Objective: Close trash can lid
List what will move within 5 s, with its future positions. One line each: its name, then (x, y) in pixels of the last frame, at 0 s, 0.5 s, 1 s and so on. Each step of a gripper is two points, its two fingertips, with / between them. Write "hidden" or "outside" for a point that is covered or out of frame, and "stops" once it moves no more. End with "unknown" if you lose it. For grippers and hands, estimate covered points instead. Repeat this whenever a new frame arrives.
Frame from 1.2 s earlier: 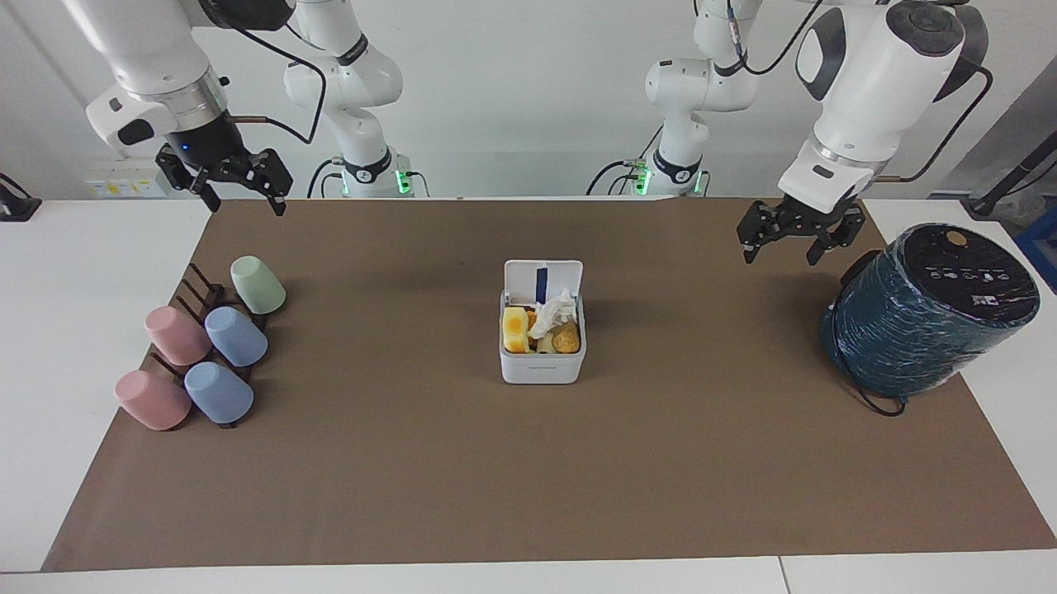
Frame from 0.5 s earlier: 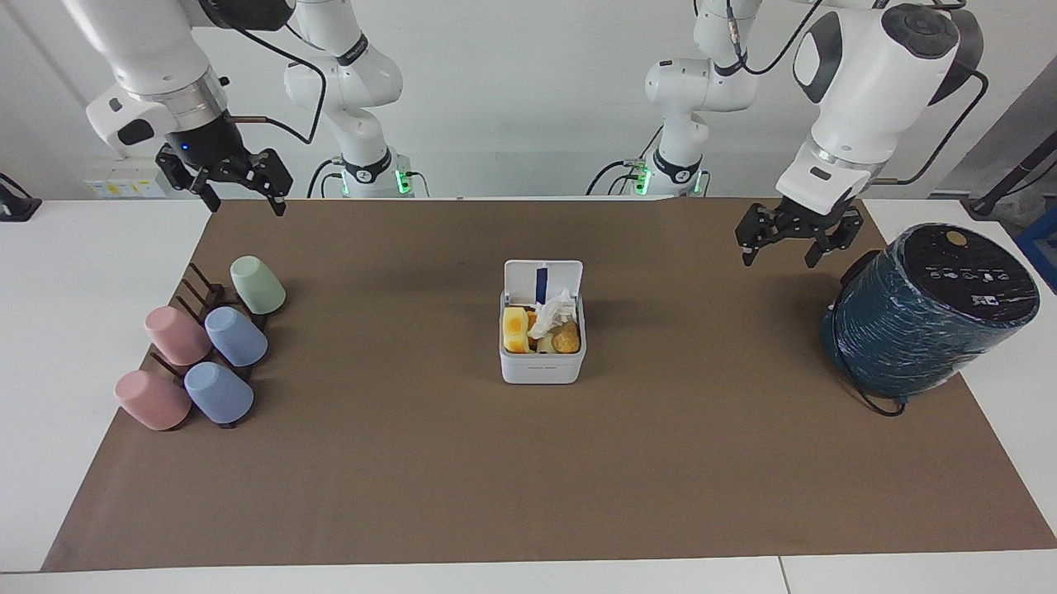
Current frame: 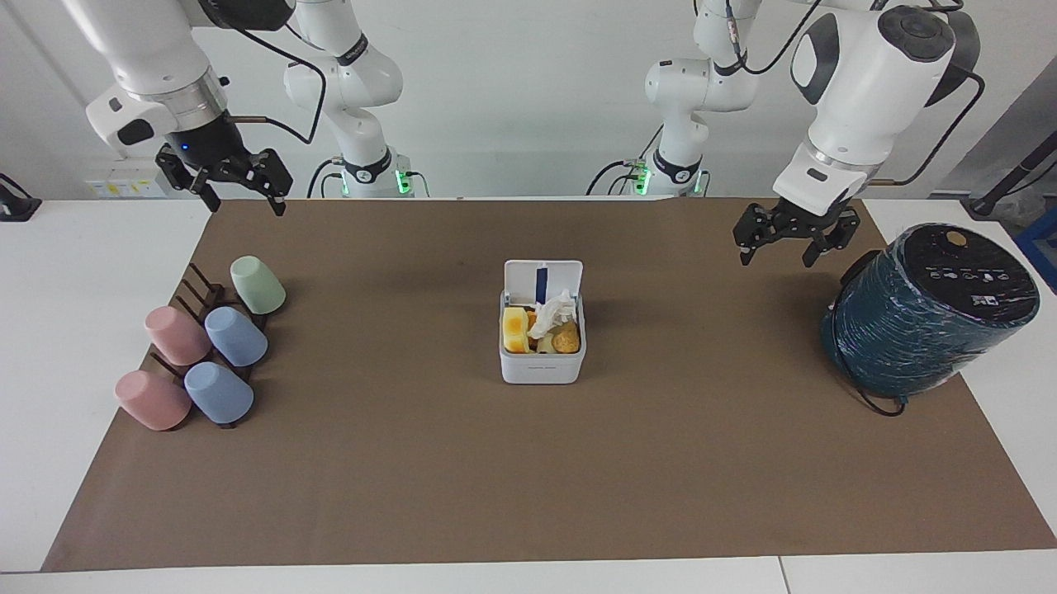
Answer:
white trash can lid: (543, 280) (543, 280) (543, 280) (543, 280) (543, 280) (543, 282) (543, 291) (543, 306) (542, 316) stops
right gripper: (745, 264)/(808, 266) (735, 261)/(796, 264) (710, 255)/(737, 256) (641, 243)/(645, 243) (583, 247)/(588, 247) (559, 260)/(564, 260) (550, 282)/(555, 282) (550, 306)/(555, 307) (546, 323)/(551, 325) (542, 334)/(547, 336) (540, 339)/(545, 341)

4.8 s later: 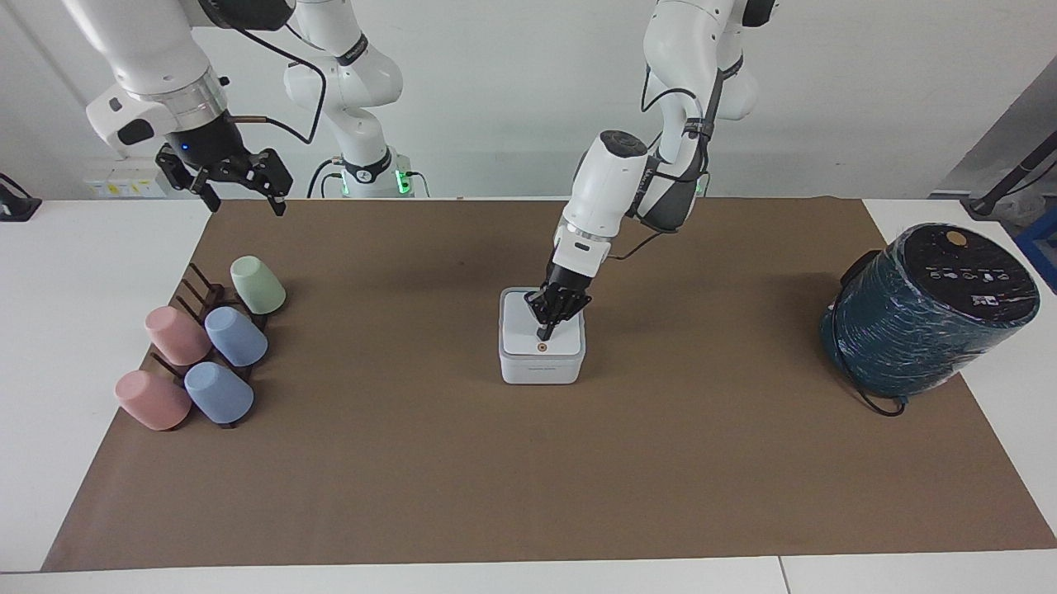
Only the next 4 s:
right gripper: (540, 338)/(545, 340) (541, 340)/(546, 341) (587, 326)/(591, 326) (663, 293)/(668, 293) (740, 248)/(745, 248) (774, 228)/(779, 228) (791, 224)/(796, 224) (766, 224)/(800, 226) (760, 226)/(824, 229)

